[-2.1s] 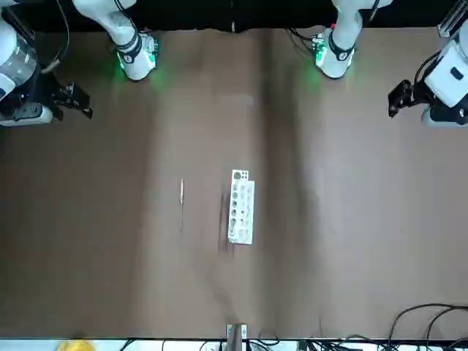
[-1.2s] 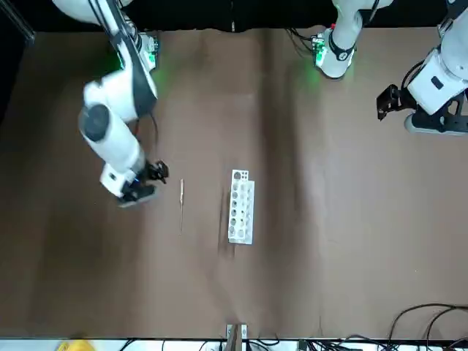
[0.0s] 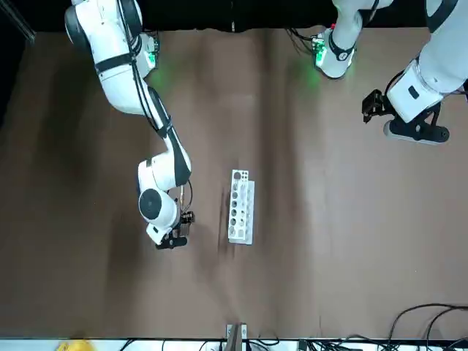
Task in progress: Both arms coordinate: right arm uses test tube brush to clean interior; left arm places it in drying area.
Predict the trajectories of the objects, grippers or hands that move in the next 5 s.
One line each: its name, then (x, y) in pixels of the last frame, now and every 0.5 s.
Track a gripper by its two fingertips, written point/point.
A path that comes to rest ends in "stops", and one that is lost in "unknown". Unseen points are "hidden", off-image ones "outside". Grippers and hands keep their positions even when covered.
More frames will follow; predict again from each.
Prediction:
thin test tube brush: (181, 205) (181, 205) (182, 205) (181, 203) hidden hidden hidden (215, 195) (224, 201) (232, 211) (235, 212)
left gripper: (191, 219)/(175, 219) (186, 217)/(179, 217) (184, 216)/(181, 216) (186, 211)/(183, 212) (185, 202)/(183, 204) (192, 195)/(191, 198) (203, 195)/(202, 198) (217, 193)/(217, 197) (225, 199)/(225, 203) (233, 210)/(233, 213) (236, 210)/(236, 213)
right gripper: (366, 123)/(393, 130) (367, 123)/(395, 130) (367, 123)/(395, 130) (367, 123)/(395, 130) (368, 124)/(396, 131) (371, 126)/(399, 133) (377, 129)/(406, 135) stops

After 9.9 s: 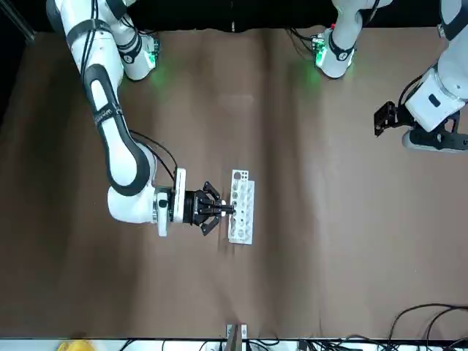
thin test tube brush: (233, 210) (233, 211) (234, 210) (235, 210) (234, 212) (234, 213) (234, 215) (233, 216) stops
left gripper: (234, 208)/(234, 211) (235, 209)/(235, 213) (236, 208)/(236, 212) (236, 208)/(236, 212) (235, 210)/(235, 214) (235, 211)/(235, 215) (235, 213)/(235, 217) stops

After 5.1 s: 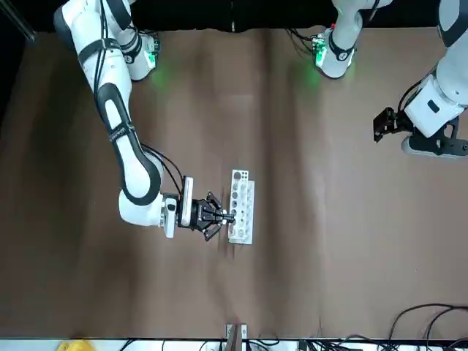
thin test tube brush: (233, 219) (234, 214) (232, 216) (231, 212) (229, 210) (222, 214) (193, 229) (183, 226) (178, 220) (176, 214) (177, 212)
left gripper: (235, 216)/(235, 220) (235, 213)/(235, 217) (233, 214)/(233, 218) (233, 209)/(233, 213) (230, 208)/(230, 211) (223, 212)/(223, 216) (194, 229)/(194, 232) (184, 229)/(184, 232) (180, 226)/(179, 229) (180, 224)/(178, 227) (179, 223)/(176, 226)
right gripper: (377, 142)/(407, 146) (377, 145)/(407, 150) (377, 145)/(407, 150) (376, 145)/(406, 150) (368, 149)/(392, 162) (341, 178)/(360, 206) (299, 192)/(305, 226) (275, 200)/(278, 234) (256, 209)/(258, 242) (242, 215)/(243, 248) (234, 212)/(235, 243)

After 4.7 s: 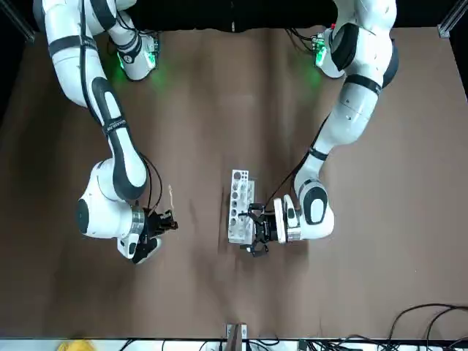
thin test tube brush: (173, 212) (180, 212) (183, 206) stops
left gripper: (177, 224)/(174, 227) (181, 223)/(178, 225) (183, 217)/(181, 220) (186, 215)/(180, 218) (175, 215)/(162, 218) (158, 210)/(136, 215) (123, 180)/(96, 186) (89, 147)/(60, 151) (87, 133)/(57, 136) (92, 125)/(61, 127) (83, 125)/(52, 126)
right gripper: (238, 214)/(240, 246) (230, 210)/(230, 241) (227, 211)/(228, 240) (227, 213)/(228, 239) (227, 215)/(227, 238) (227, 218)/(227, 236) (227, 219)/(227, 237) (228, 221)/(228, 238) (228, 223)/(229, 238) stops

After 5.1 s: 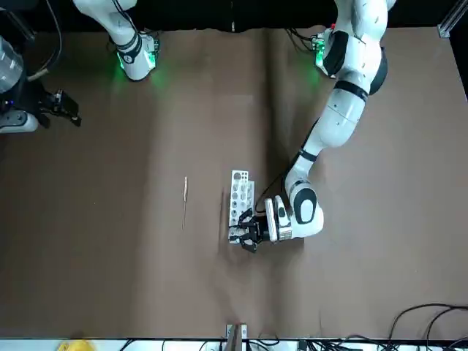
white test tube rack: (241, 208) (241, 210) (241, 210) (241, 212) (241, 216) stops
clear glass test tube: (233, 230) (233, 232) (233, 233) (233, 235) (233, 238) (234, 241) (234, 242) (238, 244) (241, 240) (240, 231) (242, 222)
left gripper: (79, 126)/(48, 127) (71, 126)/(40, 126) (68, 128)/(37, 127) (67, 129)/(37, 127) (68, 129)/(37, 127) (68, 129)/(38, 127) (68, 130)/(38, 128) stops
right gripper: (229, 227)/(230, 238) (230, 228)/(230, 238) (230, 229)/(230, 238) (230, 230)/(230, 240) (230, 233)/(229, 244) (230, 235)/(230, 247) (229, 237)/(232, 248) (234, 242)/(238, 253) (237, 244)/(239, 252) (236, 240)/(237, 243) (240, 235)/(239, 228)

